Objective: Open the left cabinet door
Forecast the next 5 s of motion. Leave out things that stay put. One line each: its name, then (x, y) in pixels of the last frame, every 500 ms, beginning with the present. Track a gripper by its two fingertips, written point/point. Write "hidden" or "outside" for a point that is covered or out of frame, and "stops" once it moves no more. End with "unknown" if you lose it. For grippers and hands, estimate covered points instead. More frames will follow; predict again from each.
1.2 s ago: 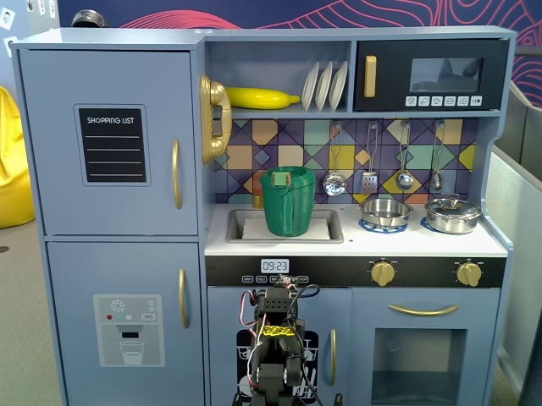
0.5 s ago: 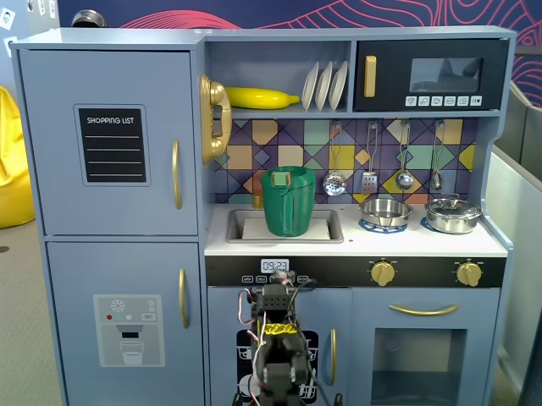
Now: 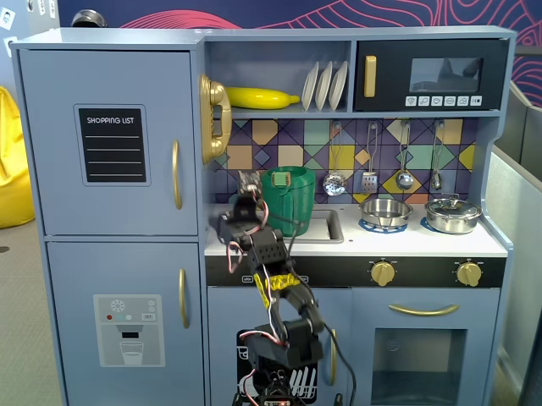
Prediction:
blue cabinet door with shopping list: (113, 144) (112, 144) (112, 144) (109, 147) (107, 150) (104, 152) (81, 159) (66, 162) stops
gripper: (230, 213)/(220, 213) (202, 184)/(191, 187) (185, 178)/(175, 180) (165, 175)/(155, 179) (221, 192)/(216, 193) (199, 188)/(198, 188) (144, 209)/(144, 209) (253, 267)/(252, 267) (291, 354)/(290, 354) (290, 361)/(290, 361) (290, 361)/(290, 361)

